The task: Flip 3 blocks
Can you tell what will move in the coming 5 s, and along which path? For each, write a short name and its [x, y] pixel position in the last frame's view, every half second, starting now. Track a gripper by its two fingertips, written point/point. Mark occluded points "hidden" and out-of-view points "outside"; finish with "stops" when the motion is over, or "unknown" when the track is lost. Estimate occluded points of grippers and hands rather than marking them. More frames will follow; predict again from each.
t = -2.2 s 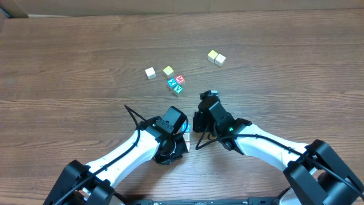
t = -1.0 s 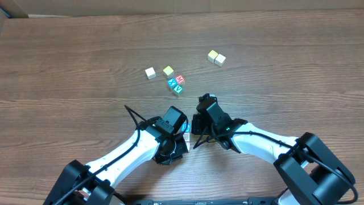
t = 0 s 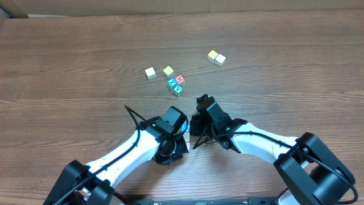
robot's left gripper: [180, 156]/[180, 156] [180, 156]/[180, 156] [180, 156]/[180, 156] [180, 156]/[180, 156] [179, 158]/[179, 158] [158, 145]/[159, 145] [108, 144]/[117, 141] [69, 161]/[105, 148] stops
robot's right gripper: [192, 123]/[192, 123] [192, 123]/[192, 123] [190, 121]/[190, 121] [188, 119]/[188, 119] [188, 117]/[188, 117] [211, 110]/[213, 110] [220, 115]/[247, 113] [223, 122]/[253, 120] [223, 122]/[253, 120] [223, 122]/[253, 120] [232, 103]/[264, 97]

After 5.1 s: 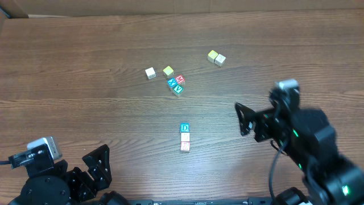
robot's left gripper: [69, 161]/[105, 148] [69, 161]/[105, 148] [69, 161]/[105, 148] [69, 161]/[105, 148] [69, 161]/[105, 148] [69, 161]/[105, 148] [69, 161]/[105, 148] [66, 129]/[108, 123] [98, 106]/[136, 115] [116, 112]/[148, 124] [119, 115]/[150, 125]
robot's right gripper: [239, 106]/[270, 98] [259, 119]/[288, 114] [252, 120]/[279, 114] [252, 120]/[281, 113] stops

